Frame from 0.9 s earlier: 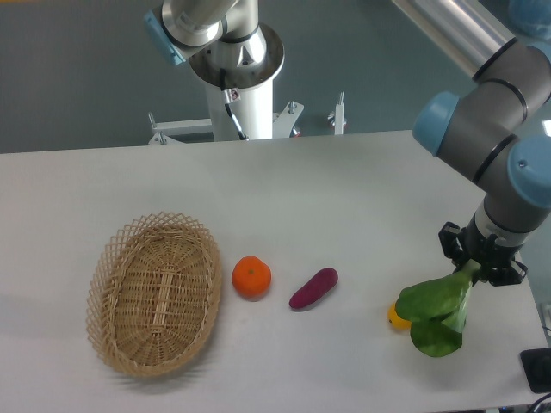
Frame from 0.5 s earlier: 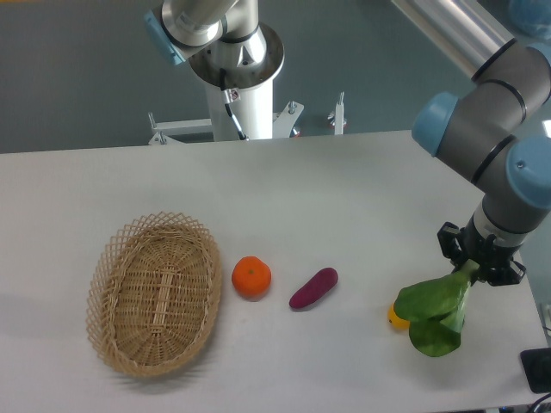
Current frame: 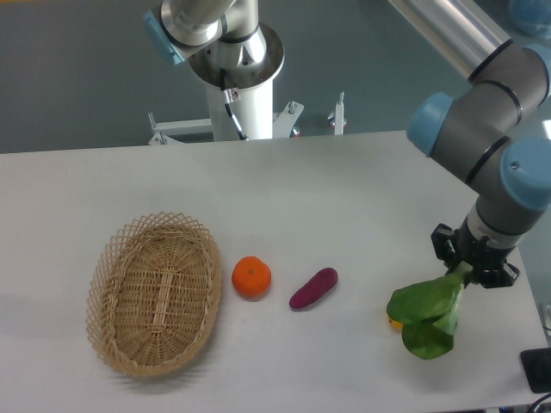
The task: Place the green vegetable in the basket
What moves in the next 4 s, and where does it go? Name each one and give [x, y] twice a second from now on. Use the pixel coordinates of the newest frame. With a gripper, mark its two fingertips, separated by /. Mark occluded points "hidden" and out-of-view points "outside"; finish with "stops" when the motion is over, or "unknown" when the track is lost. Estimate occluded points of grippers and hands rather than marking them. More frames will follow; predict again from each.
green leafy bok choy: [429, 310] [357, 320] [278, 327] [194, 316] [150, 302] [148, 301] stops
gripper: [466, 279]/[458, 274] [407, 290]/[399, 285] [316, 297]/[309, 291] [225, 291]/[219, 284] [172, 281]/[166, 271] [167, 292]/[147, 253] [200, 296]/[174, 259] [306, 302]/[272, 267] [400, 301]/[360, 265]

